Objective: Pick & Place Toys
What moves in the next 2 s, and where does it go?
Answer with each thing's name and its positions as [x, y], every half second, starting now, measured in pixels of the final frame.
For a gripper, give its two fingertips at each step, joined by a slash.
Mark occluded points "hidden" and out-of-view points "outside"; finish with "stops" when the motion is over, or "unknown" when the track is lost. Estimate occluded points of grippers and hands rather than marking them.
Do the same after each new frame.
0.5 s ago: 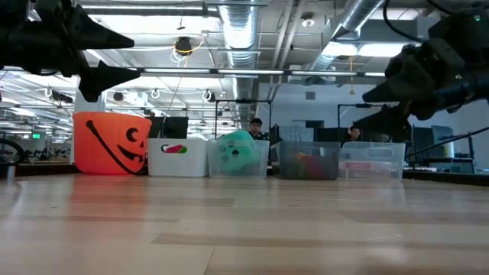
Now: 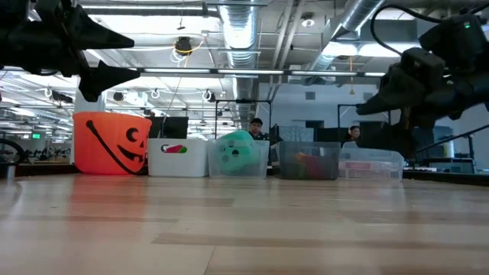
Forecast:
robot's right gripper: [356, 113]/[356, 144] [359, 130]/[360, 158] [363, 150]/[366, 174] [367, 162]/[371, 185] [367, 162]/[371, 184]

